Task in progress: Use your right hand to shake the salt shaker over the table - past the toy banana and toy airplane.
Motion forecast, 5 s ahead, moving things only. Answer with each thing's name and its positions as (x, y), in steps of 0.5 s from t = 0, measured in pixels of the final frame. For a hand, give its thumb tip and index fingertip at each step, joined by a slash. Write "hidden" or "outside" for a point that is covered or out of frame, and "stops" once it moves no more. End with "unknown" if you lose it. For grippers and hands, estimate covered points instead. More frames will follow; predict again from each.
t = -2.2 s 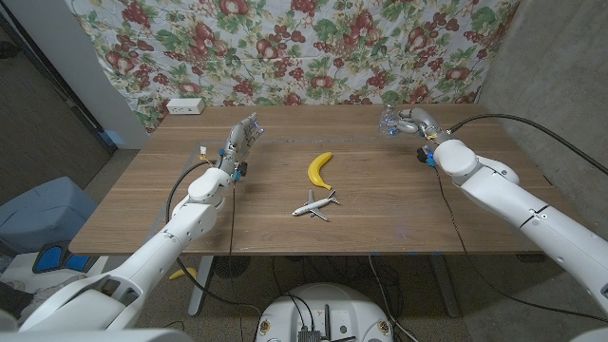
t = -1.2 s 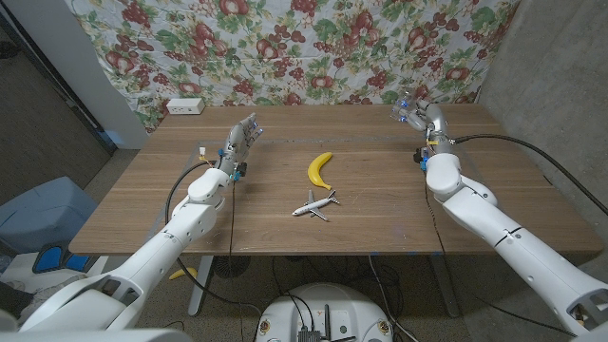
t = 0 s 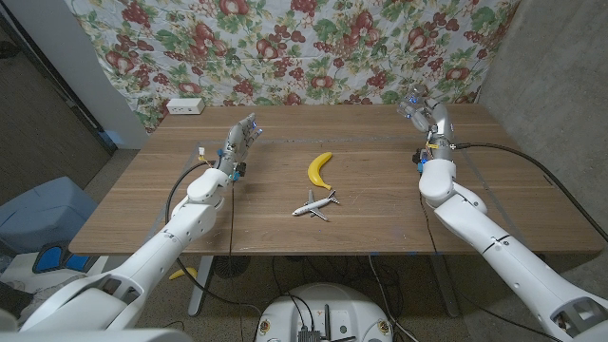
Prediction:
clear glass salt shaker: (411, 101) (401, 103) (392, 110) (388, 114) (385, 119) (384, 124) (384, 128) (384, 131) (383, 134) (382, 137) (382, 139)
right robot hand: (407, 105)/(413, 96) (401, 108)/(402, 98) (392, 114)/(392, 105) (389, 118)/(387, 110) (387, 123)/(385, 115) (386, 128)/(384, 120) (386, 132)/(384, 124) (386, 135)/(384, 128) (385, 138)/(382, 131) (384, 141)/(381, 134) (384, 143)/(381, 137)

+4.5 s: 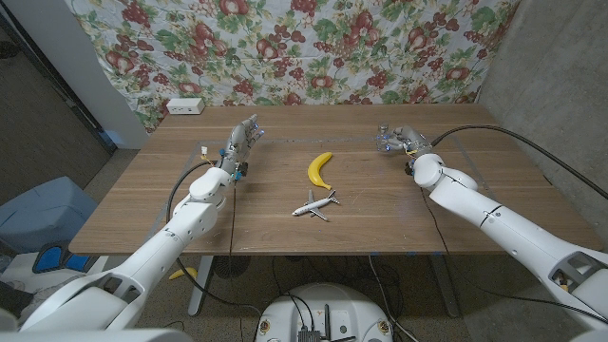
right robot hand: (384, 141)/(381, 134) (384, 143)/(381, 137) (385, 146)/(381, 139) (386, 147)/(382, 140) (387, 148)/(384, 141) (387, 149)/(385, 142) (386, 147)/(386, 140) (385, 145)/(388, 137) (384, 138)/(391, 132) (383, 125)/(396, 123) (391, 115)/(400, 116)

